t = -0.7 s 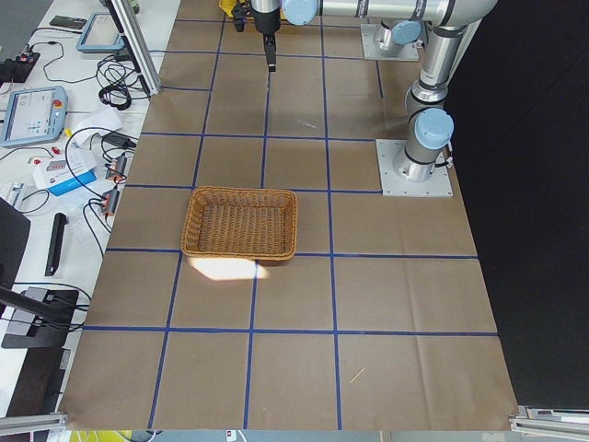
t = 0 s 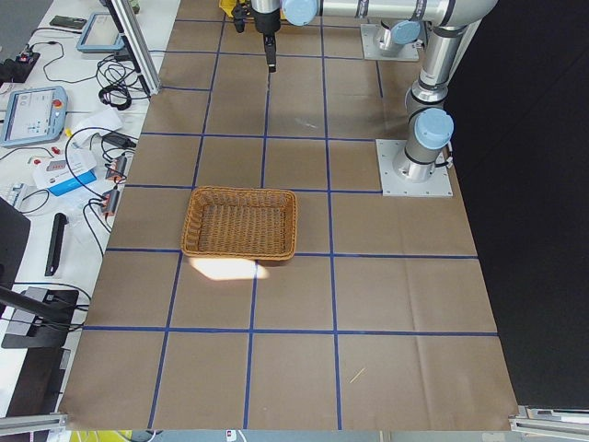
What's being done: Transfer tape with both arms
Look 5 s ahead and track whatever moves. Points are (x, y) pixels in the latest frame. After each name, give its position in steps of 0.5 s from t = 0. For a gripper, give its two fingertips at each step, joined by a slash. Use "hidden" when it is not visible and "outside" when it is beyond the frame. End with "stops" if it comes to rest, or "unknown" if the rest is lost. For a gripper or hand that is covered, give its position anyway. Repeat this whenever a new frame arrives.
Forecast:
gripper: (271, 72)/(271, 67) (272, 72)/(272, 68) (272, 73)/(272, 68) (272, 73)/(272, 68) (272, 73)/(272, 68) (272, 72)/(272, 68) (272, 72)/(272, 67) (271, 72)/(271, 68) (271, 73)/(271, 68) (271, 74)/(271, 69) (279, 87)/(279, 81)

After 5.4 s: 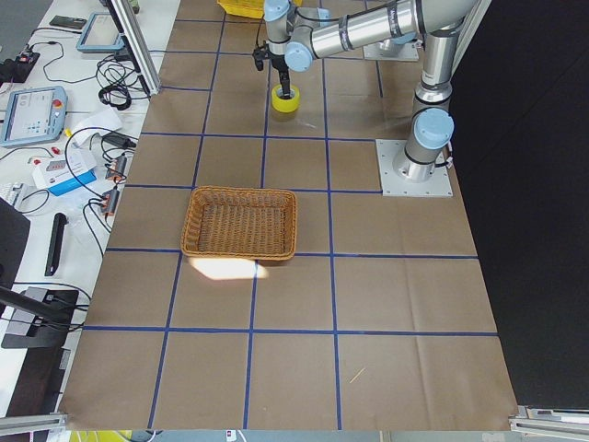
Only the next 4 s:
yellow tape roll: (285, 98) (281, 97) (277, 97) (273, 97) (260, 146) (248, 195) (239, 227) stops
gripper: (287, 99)/(286, 94) (283, 103)/(283, 97) (279, 106)/(279, 101) (275, 109)/(275, 105) (260, 158)/(260, 153) (244, 207)/(246, 201) (239, 218)/(241, 212) (257, 151)/(258, 146) (274, 85)/(274, 80)

